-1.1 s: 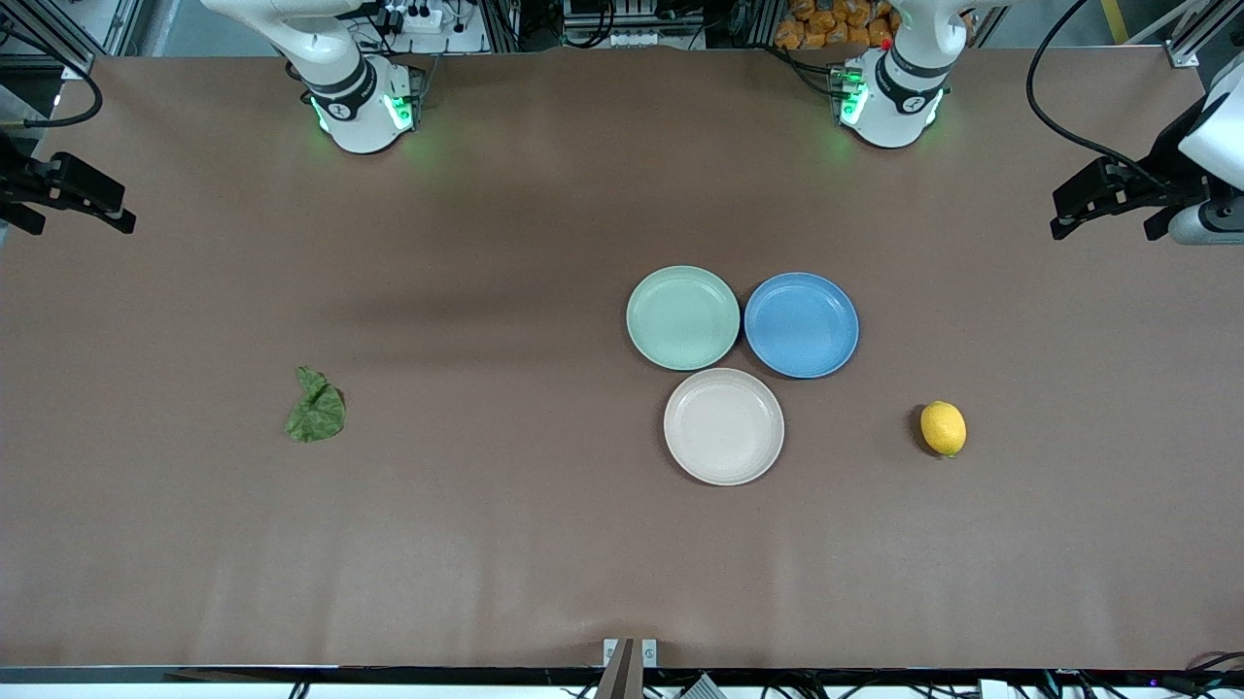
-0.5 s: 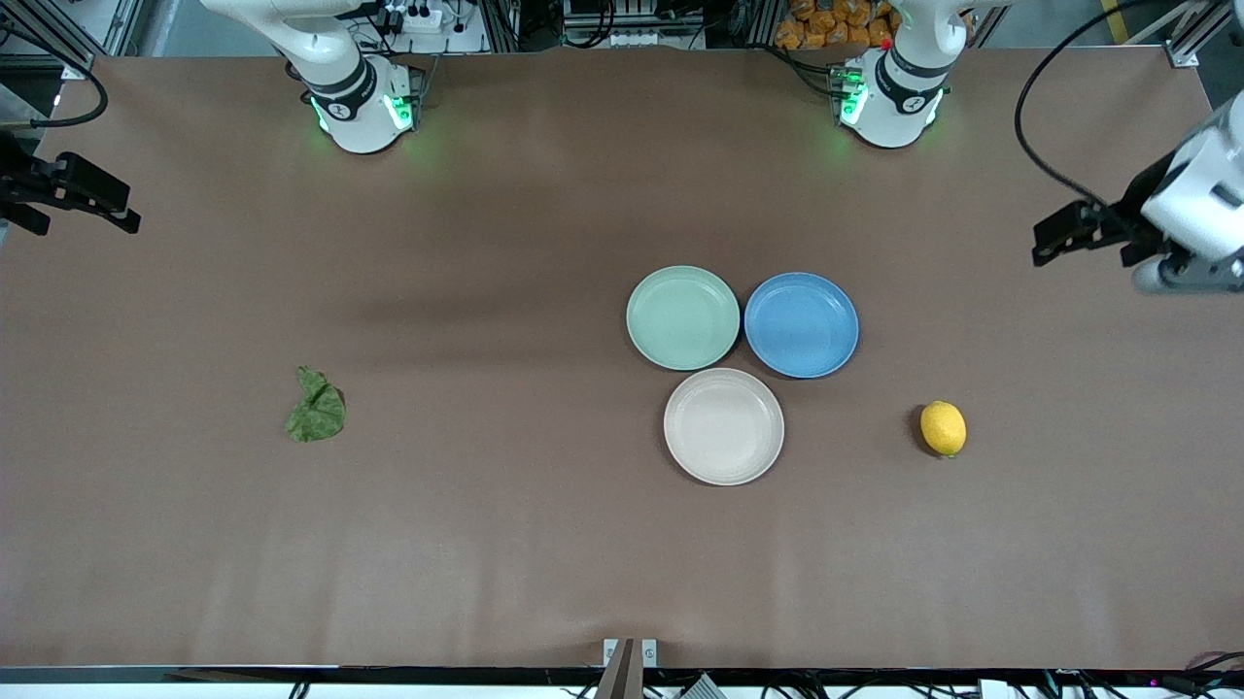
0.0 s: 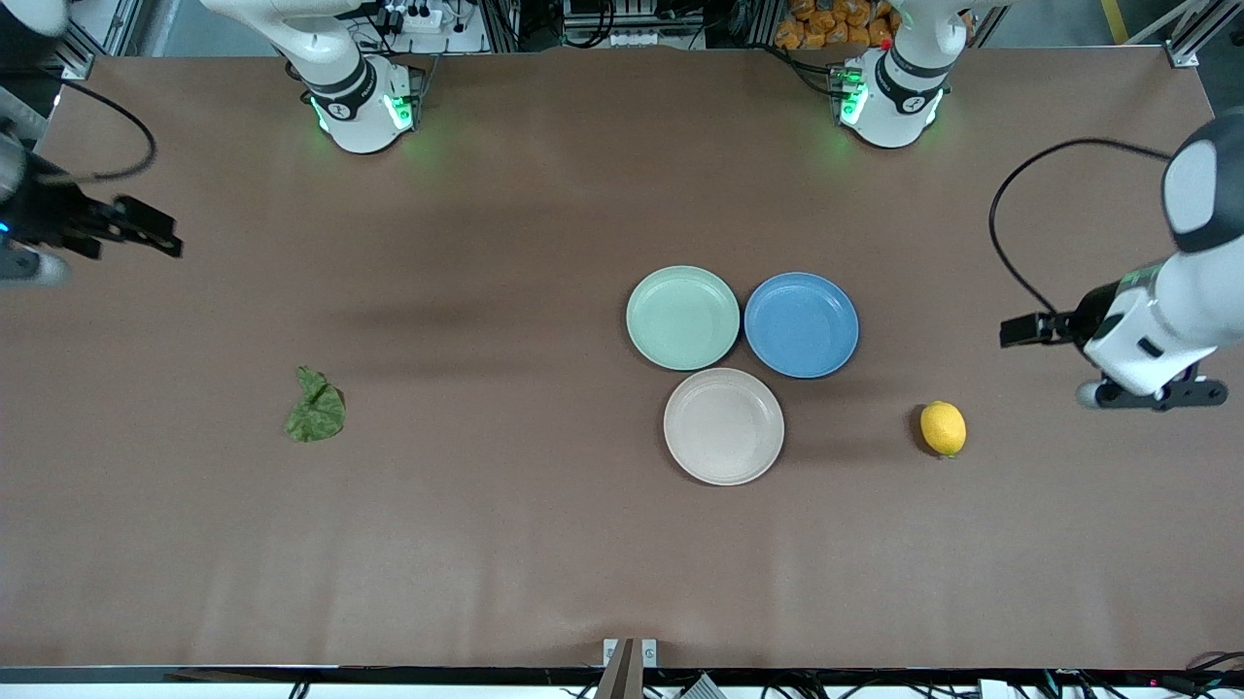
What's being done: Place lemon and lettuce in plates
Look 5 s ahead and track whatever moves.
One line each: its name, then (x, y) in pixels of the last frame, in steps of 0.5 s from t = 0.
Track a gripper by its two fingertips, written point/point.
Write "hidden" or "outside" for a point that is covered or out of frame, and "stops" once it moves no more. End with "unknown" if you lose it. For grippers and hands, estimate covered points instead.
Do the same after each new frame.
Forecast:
green lettuce leaf: (317, 406) (317, 406) (317, 406) (317, 406) (334, 406) (396, 401) (536, 365) (665, 311) (690, 310) stops
yellow lemon: (943, 427) (943, 427) (943, 427) (943, 427) (942, 428) (941, 429) (937, 430) (917, 437) (854, 434) (784, 423) (717, 410)
robot's left gripper: (1004, 343)/(1072, 340) (971, 388)/(1032, 385) (934, 414)/(990, 414) (936, 429)/(989, 426) (922, 431)/(973, 424) (920, 432)/(964, 425) (922, 435)/(956, 427) (914, 449)/(947, 435) (842, 445)/(872, 426) (768, 435)/(799, 415) (706, 414)/(748, 392)
robot's right gripper: (103, 252)/(178, 250) (230, 332)/(287, 331) (266, 378)/(316, 377) (272, 416)/(313, 417) (298, 428)/(299, 428) (344, 416)/(345, 416) (531, 376)/(532, 376) (670, 312)/(671, 313) (666, 299)/(688, 314) (573, 340)/(619, 371) (345, 328)/(407, 357)

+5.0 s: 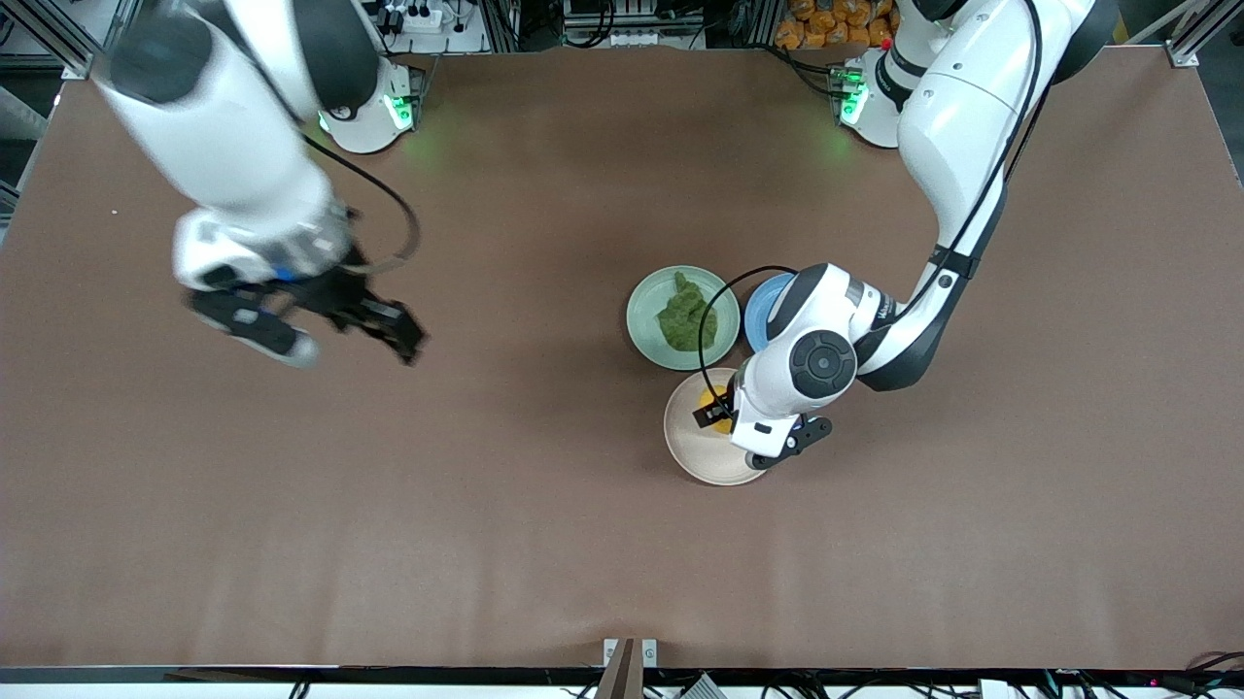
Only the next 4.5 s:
yellow lemon: (717, 410) (696, 422) stops
robot's left gripper: (706, 414)/(748, 392) (752, 446)/(794, 413) (813, 457)/(845, 413) (830, 414)/(855, 373) (854, 386)/(888, 350) (965, 359)/(1015, 328) (1026, 320)/(1089, 296) (1064, 291)/(1141, 279) (1045, 263)/(1126, 260) (1027, 258)/(1109, 258)
robot's right gripper: (345, 328)/(407, 357) (145, 275)/(225, 295) (79, 262)/(163, 271) (80, 249)/(166, 251) (126, 252)/(206, 249) (93, 244)/(173, 242) (76, 241)/(157, 238) stops

